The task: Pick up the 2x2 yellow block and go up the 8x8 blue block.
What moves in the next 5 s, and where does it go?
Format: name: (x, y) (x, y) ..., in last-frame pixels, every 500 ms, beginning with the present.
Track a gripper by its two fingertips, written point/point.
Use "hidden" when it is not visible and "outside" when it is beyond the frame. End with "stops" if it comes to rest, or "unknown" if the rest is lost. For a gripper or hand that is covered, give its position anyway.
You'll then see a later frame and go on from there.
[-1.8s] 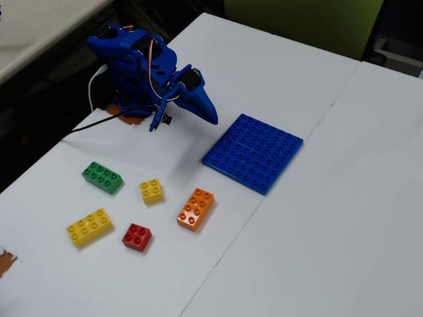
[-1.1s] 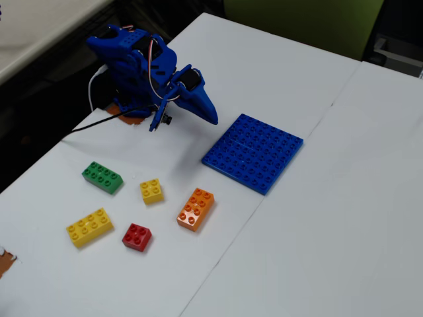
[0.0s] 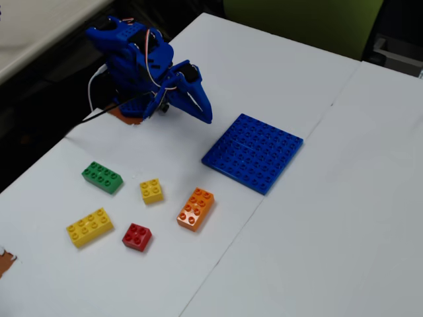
blue robot gripper: (209, 124)/(211, 120) (191, 125)/(194, 122) (173, 127)/(177, 124) (153, 139)/(163, 135) (137, 162)/(154, 156) (137, 181)/(157, 174) (137, 187)/(158, 180) (138, 191)/(159, 184) (139, 195)/(161, 188) (140, 195)/(161, 189) (141, 190)/(161, 183)

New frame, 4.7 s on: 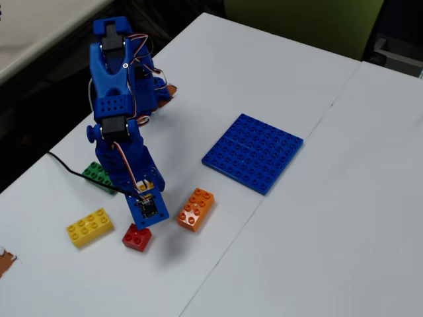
2x2 yellow block: (150, 192) (151, 183) (171, 137) (211, 107) (239, 100) (249, 111) (251, 119) stops
blue robot gripper: (141, 195)/(161, 190) (141, 186)/(161, 178) (161, 145)/(178, 132) (201, 118)/(217, 100) (230, 111)/(245, 92) (240, 121)/(254, 103) (242, 128)/(256, 111) stops

